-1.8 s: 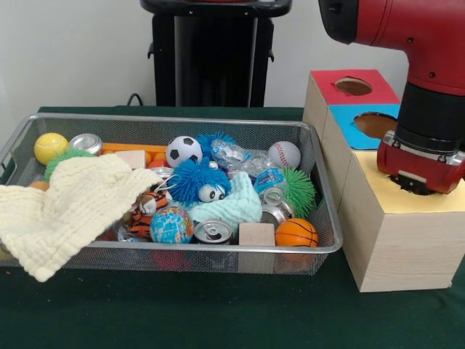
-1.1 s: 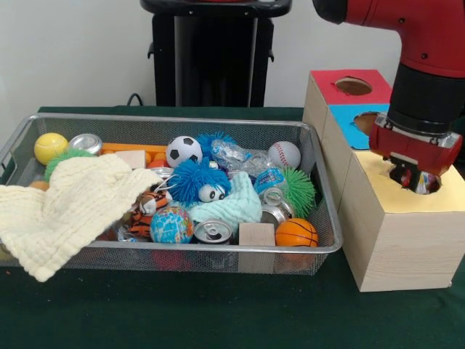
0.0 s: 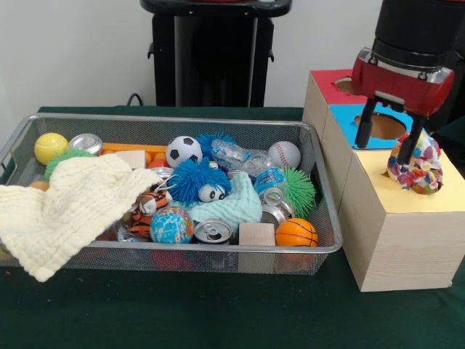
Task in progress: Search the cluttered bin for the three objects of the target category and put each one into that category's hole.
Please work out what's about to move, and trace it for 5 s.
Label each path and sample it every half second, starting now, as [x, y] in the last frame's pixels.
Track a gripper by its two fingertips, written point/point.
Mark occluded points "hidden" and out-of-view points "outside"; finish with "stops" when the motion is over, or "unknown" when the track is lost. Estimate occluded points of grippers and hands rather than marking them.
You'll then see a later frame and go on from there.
pale yellow towel: [70, 209] [70, 209] [70, 209] [70, 209] [70, 209] [70, 209] [70, 209] [69, 209] [64, 211] [61, 210] [108, 182]
colorful polka-dot cloth: hidden hidden hidden hidden hidden hidden hidden hidden [89, 214] [89, 212] [98, 201]
gripper: [396, 160]/[364, 148] [397, 137]/[364, 127] [354, 128]/[323, 116] [291, 139]/[264, 126] [249, 153]/[224, 139] [165, 161]/[144, 145] [122, 169]/[102, 154] [112, 205]/[92, 192] [102, 214]/[84, 203] [97, 215]/[97, 215] [147, 163]/[147, 163]

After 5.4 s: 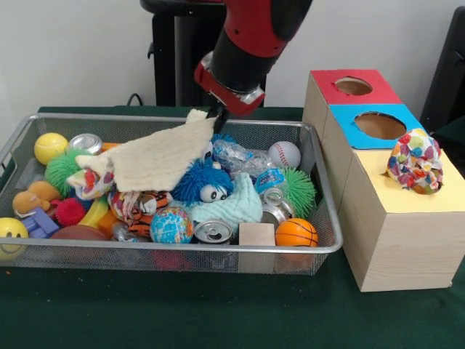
pale yellow towel: [156, 154] [181, 152] [198, 154] [222, 155] [220, 154] [219, 154] [219, 154] [216, 155] [191, 152] stops
colorful polka-dot cloth: [107, 190] [114, 182] [118, 181] [126, 182] [126, 182] [125, 182] [125, 182] [124, 181] [88, 187] stops
crushed plastic bottle with blue label: [266, 178] [268, 179] [281, 186] [310, 199] stops
crushed clear plastic bottle: [235, 158] [237, 160] [242, 166] [251, 173] stops
gripper: [207, 131]/[207, 131] [236, 133]/[236, 133] [253, 171]/[253, 171] [295, 194]/[282, 185] [294, 191]/[275, 177] [294, 165]/[275, 150] [293, 141]/[273, 127] [239, 157]/[221, 142] [148, 183]/[132, 167] [131, 182]/[115, 167] [145, 188]/[128, 173]

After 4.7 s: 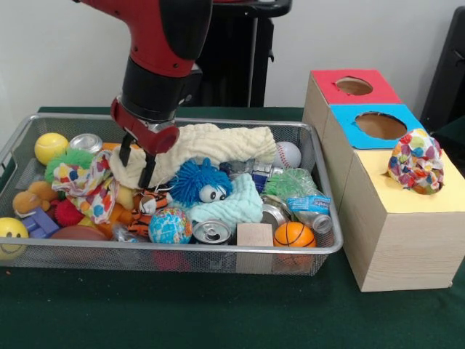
pale yellow towel: [189, 153] [191, 153] [191, 153] [191, 153] [185, 154] [179, 154] [179, 162] stops
colorful polka-dot cloth: [88, 187] [89, 188] [89, 188] [89, 188] [82, 187] [77, 188] [78, 188] [78, 188] [78, 192] stops
gripper: [137, 185]/[120, 170] [156, 180]/[139, 166] [174, 148]/[156, 133] [163, 160]/[145, 145] [133, 179]/[116, 165] [123, 177]/[106, 163] [122, 152]/[105, 138] [119, 149]/[102, 135] [105, 163]/[88, 149] [105, 182]/[88, 169] [107, 187]/[90, 175]

